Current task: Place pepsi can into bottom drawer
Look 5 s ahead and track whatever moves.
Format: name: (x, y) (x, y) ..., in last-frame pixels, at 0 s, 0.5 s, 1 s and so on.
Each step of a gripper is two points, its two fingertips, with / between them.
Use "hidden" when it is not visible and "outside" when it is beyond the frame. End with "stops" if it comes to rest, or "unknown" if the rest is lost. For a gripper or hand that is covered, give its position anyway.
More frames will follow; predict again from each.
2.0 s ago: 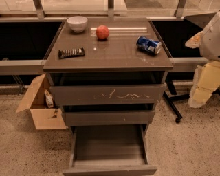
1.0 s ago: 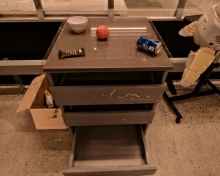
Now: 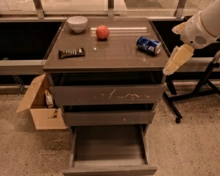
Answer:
robot gripper with yellow fingers: (166, 73)/(173, 30) (165, 68)/(173, 29) (160, 64)/(172, 27) (155, 61)/(170, 27) (151, 60)/(166, 29) (147, 60)/(163, 31) (145, 59)/(162, 31) (145, 57)/(162, 32) (145, 57)/(161, 34) (144, 56)/(158, 36) (144, 55)/(155, 38)

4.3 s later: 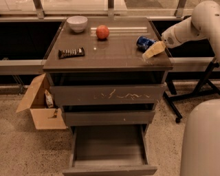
blue pepsi can: (149, 45) (147, 45) (145, 45) (143, 44) (139, 40) (135, 46) (131, 51) (128, 56) (125, 66) (123, 82) (123, 92)
robot gripper with yellow fingers: (144, 57)/(159, 35) (144, 55)/(156, 37) (145, 54)/(153, 40) (145, 52)/(150, 41) (143, 49)/(148, 37) (140, 55)/(145, 42) (138, 60)/(142, 46) (136, 65)/(139, 50) (134, 74)/(135, 58) (133, 90)/(132, 74) (133, 100)/(131, 84)

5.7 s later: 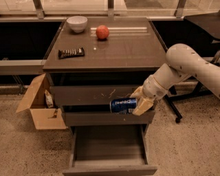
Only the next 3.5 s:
blue pepsi can: (124, 106) (124, 117) (124, 123) (124, 129) (125, 137) (127, 143) (128, 148) (129, 150)
robot gripper with yellow fingers: (134, 113)/(131, 97) (135, 124)/(131, 108) (135, 130)/(131, 115) (135, 135)/(131, 120) (135, 144)/(131, 130) (136, 149)/(132, 135) (136, 154)/(133, 141) (137, 156)/(133, 142)

